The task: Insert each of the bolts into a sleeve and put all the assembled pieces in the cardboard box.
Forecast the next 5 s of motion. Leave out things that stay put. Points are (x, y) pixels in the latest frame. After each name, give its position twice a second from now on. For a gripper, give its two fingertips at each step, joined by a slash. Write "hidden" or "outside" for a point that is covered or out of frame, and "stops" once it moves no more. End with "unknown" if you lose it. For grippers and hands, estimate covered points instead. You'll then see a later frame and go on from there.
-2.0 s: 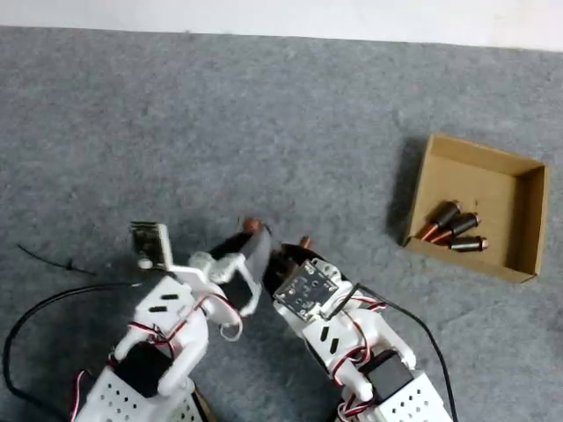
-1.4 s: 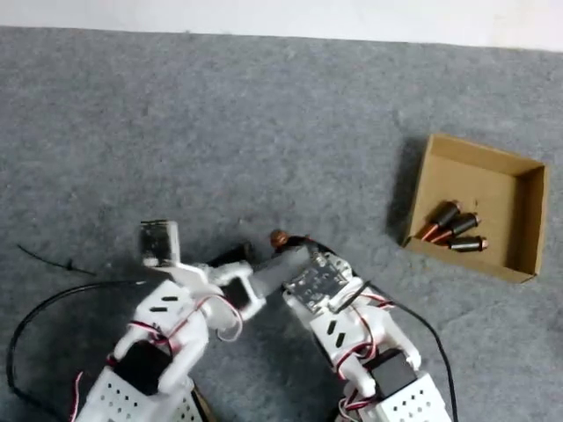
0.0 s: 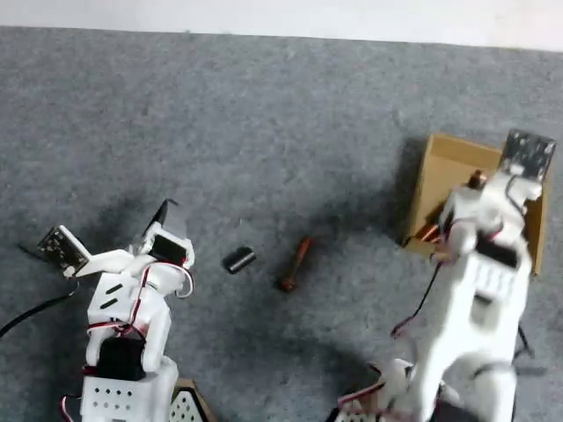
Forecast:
copper bolt: (468, 199) hidden hidden hidden (482, 235) stops
black sleeve: (471, 194) hidden hidden hidden (486, 226) stops
left gripper: (167, 202)/(175, 203) (166, 202)/(174, 203) (166, 202)/(174, 204) (156, 202)/(164, 204) (141, 202)/(149, 204) stops
right gripper: (460, 192)/(480, 197) (463, 204)/(486, 209) (465, 217)/(491, 221) (425, 226)/(444, 229) (355, 237)/(362, 239) (344, 250)/(349, 251) stops

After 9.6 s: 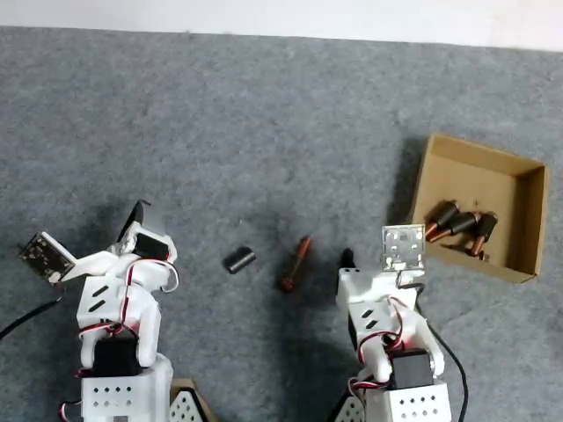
left gripper: (140, 202)/(148, 204) (140, 202)/(148, 204) (140, 202)/(148, 204) (140, 202)/(148, 204) (140, 202)/(148, 204) (140, 202)/(148, 204) (115, 206)/(123, 206) stops
right gripper: (346, 250)/(351, 251) (346, 250)/(351, 251) (346, 250)/(351, 251) (346, 250)/(351, 251) (346, 250)/(351, 251) (323, 244)/(329, 244) (245, 255)/(260, 236) (242, 260)/(256, 235) (238, 265)/(250, 237) (238, 270)/(245, 244) (241, 269)/(243, 248)

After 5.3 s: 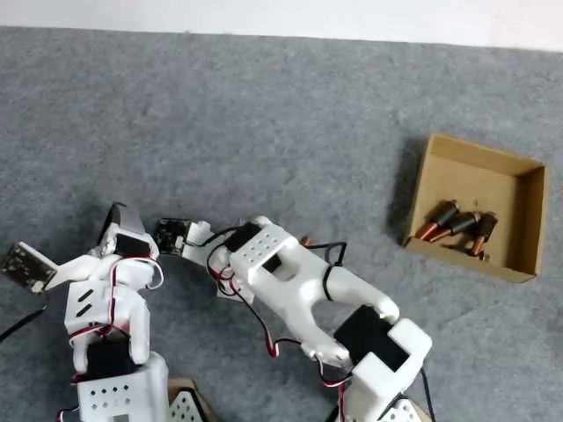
copper bolt: (296, 265) hidden (296, 265) (296, 265) (296, 265) (296, 265) (297, 265) (294, 263) (276, 255) (259, 247) (244, 236)
black sleeve: hidden hidden (273, 229) (310, 236) (348, 243) (378, 249) stops
left gripper: (115, 206)/(123, 206) (115, 206)/(123, 206) (115, 206)/(123, 206) (171, 218)/(179, 218) (227, 230)/(234, 231) (273, 242)/(282, 244) (281, 253)/(296, 259) (284, 261)/(303, 269) (268, 252)/(281, 262) (252, 244)/(259, 254) (237, 232)/(242, 243)
right gripper: (242, 269)/(242, 250) (245, 260)/(249, 243) (268, 237)/(279, 222) (304, 242)/(318, 232) (339, 246)/(357, 242) (367, 250)/(389, 250) stops

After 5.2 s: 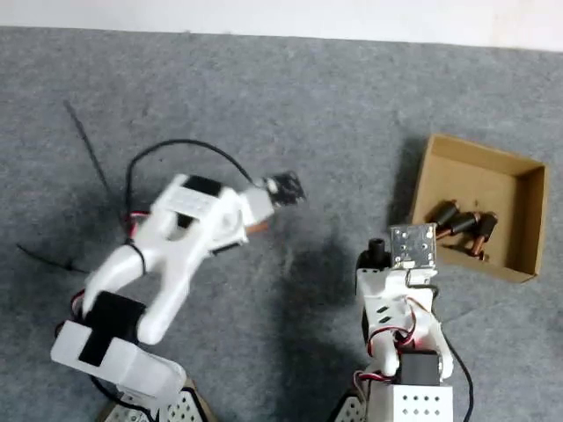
copper bolt: (238, 232) (228, 220) (222, 214) (222, 217) (223, 219) (225, 220) (225, 221) (218, 233) (213, 232) (208, 221) (213, 213)
black sleeve: (376, 252) (376, 252) (376, 251) (376, 251) (376, 251) (375, 251) (375, 251) (375, 251) (350, 256) (311, 258) (278, 255)
left gripper: (231, 228)/(235, 239) (223, 215)/(224, 228) (216, 207)/(221, 222) (212, 210)/(232, 224) (210, 214)/(226, 221) (213, 216)/(226, 221) (211, 225)/(227, 217) (207, 233)/(218, 225) (204, 230)/(212, 222) (197, 216)/(207, 209) (200, 204)/(211, 197)
right gripper: (365, 253)/(387, 253) (365, 253)/(386, 253) (364, 252)/(386, 252) (364, 252)/(386, 252) (364, 252)/(386, 252) (363, 252)/(385, 252) (363, 252)/(385, 252) (363, 252)/(385, 252) (339, 258)/(360, 254) (302, 262)/(320, 253) (270, 260)/(285, 247)

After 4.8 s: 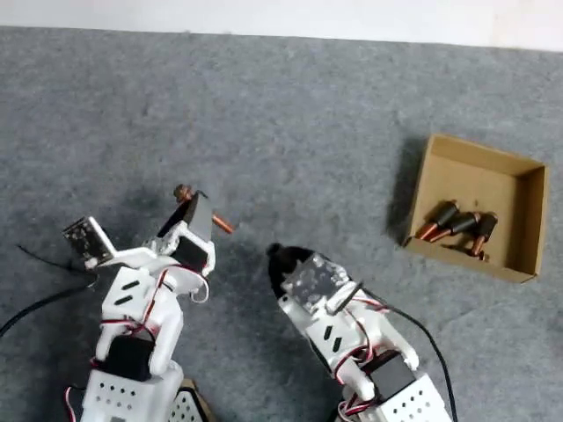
copper bolt: (204, 209) (227, 219) (233, 223) (240, 226) (248, 232) (265, 242) (282, 252) (317, 249) (378, 224) (439, 199) (476, 185)
black sleeve: (281, 256) (273, 254) (274, 256) (275, 258) (277, 259) (282, 258) (287, 257) (315, 246) (378, 220) (441, 194) (479, 178)
left gripper: (191, 201)/(201, 193) (215, 209)/(225, 201) (221, 212)/(232, 205) (227, 216)/(239, 209) (233, 220)/(248, 214) (236, 229)/(268, 222) (239, 237)/(287, 231) (234, 240)/(290, 230) (217, 232)/(271, 214) (200, 224)/(251, 199) (190, 220)/(239, 190)
right gripper: (273, 261)/(289, 249) (265, 259)/(281, 244) (266, 261)/(282, 245) (267, 262)/(282, 247) (268, 264)/(284, 248) (273, 265)/(290, 248) (278, 265)/(295, 249) (305, 254)/(323, 240) (368, 224)/(386, 218) (430, 194)/(450, 195) (467, 177)/(487, 182)

